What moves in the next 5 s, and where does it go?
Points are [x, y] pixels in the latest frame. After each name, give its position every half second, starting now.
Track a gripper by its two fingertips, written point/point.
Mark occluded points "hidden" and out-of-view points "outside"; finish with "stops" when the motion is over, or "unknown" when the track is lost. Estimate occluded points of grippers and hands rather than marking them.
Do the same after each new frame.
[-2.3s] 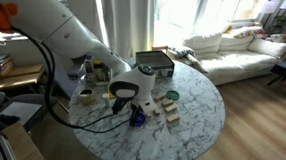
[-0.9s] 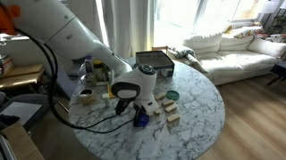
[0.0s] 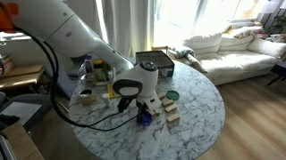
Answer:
blue round lid: [145, 118] [147, 117] [148, 115] [149, 115] [149, 116] [150, 116] [150, 115] [151, 114] [152, 113] [150, 108] [142, 98]
wooden block: [156, 109] [157, 108] [159, 107] [159, 106] [160, 105] [161, 105] hidden hidden hidden hidden hidden
gripper: [140, 123]/[142, 112] [140, 122]/[143, 111] [140, 121]/[142, 111] [140, 122]/[142, 110] [142, 125]/[145, 113] [144, 123]/[146, 115] [145, 121]/[147, 116] [147, 119]/[147, 118] [148, 117]/[148, 117] [150, 113]/[150, 112] [146, 110]/[146, 109]

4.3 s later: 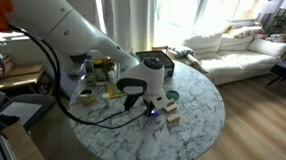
blue round lid: [153, 112] [144, 102] [136, 92] [122, 78] [109, 72] [102, 69] [89, 64] [84, 64] [86, 67] [88, 70] [89, 72]
gripper: [149, 115]/[150, 114] [148, 111]/[148, 110] [140, 100]/[140, 99] [125, 79]/[125, 79] [110, 71]/[109, 71] [109, 71]/[109, 70] [96, 65]/[95, 64] [84, 63]/[83, 63] [89, 66]/[88, 66] [95, 69]/[94, 69] [94, 71]/[93, 71]

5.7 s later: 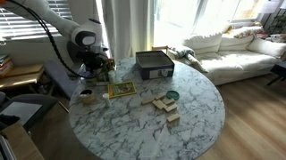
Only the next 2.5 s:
gripper: [93, 73]/[92, 73] [93, 75]/[92, 75] [92, 75]/[92, 75] [89, 75]/[89, 75] [89, 77]/[89, 77] [93, 76]/[86, 74]

